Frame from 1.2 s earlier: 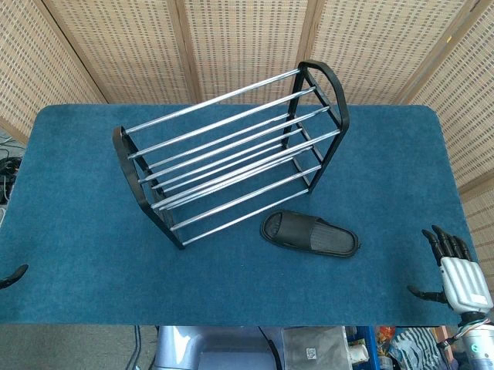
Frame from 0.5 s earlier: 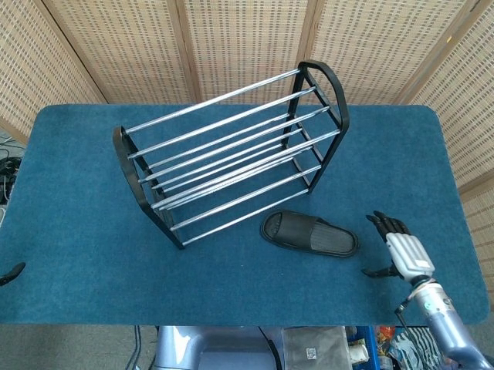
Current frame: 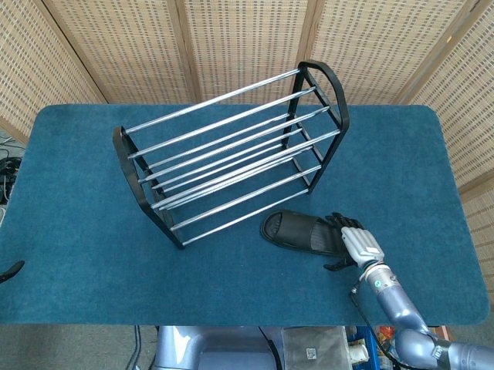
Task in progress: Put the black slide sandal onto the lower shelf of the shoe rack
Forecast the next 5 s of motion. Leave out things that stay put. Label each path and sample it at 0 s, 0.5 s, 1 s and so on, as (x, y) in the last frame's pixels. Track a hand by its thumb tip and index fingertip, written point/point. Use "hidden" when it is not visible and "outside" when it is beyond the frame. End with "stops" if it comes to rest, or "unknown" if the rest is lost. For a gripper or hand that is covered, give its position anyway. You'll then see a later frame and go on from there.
black slide sandal: (309, 234) (309, 234) (310, 233) (310, 230) (293, 211) (271, 201) (269, 188) (261, 182) (252, 178) (246, 179) (240, 184)
right robot hand: (324, 266)/(326, 217) (321, 262)/(322, 223) (320, 254)/(323, 224) (323, 253)/(327, 227) (303, 237)/(315, 214) (281, 228)/(293, 207) (278, 217)/(292, 199) (269, 212)/(284, 195) (259, 208)/(272, 192) (254, 209)/(266, 190) (247, 212)/(263, 185)

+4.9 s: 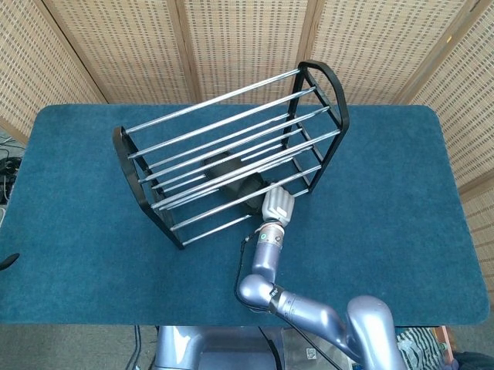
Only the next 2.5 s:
left robot hand: (19, 254)/(0, 208) (19, 254)/(0, 208) (21, 257)/(0, 211) (23, 259)/(0, 213) (25, 260)/(0, 214) (28, 261)/(0, 214)
right robot hand: (248, 211)/(262, 187) (245, 215)/(269, 177) (242, 230)/(263, 191) (253, 247)/(265, 199) (295, 255)/(299, 205) (368, 262)/(366, 210)

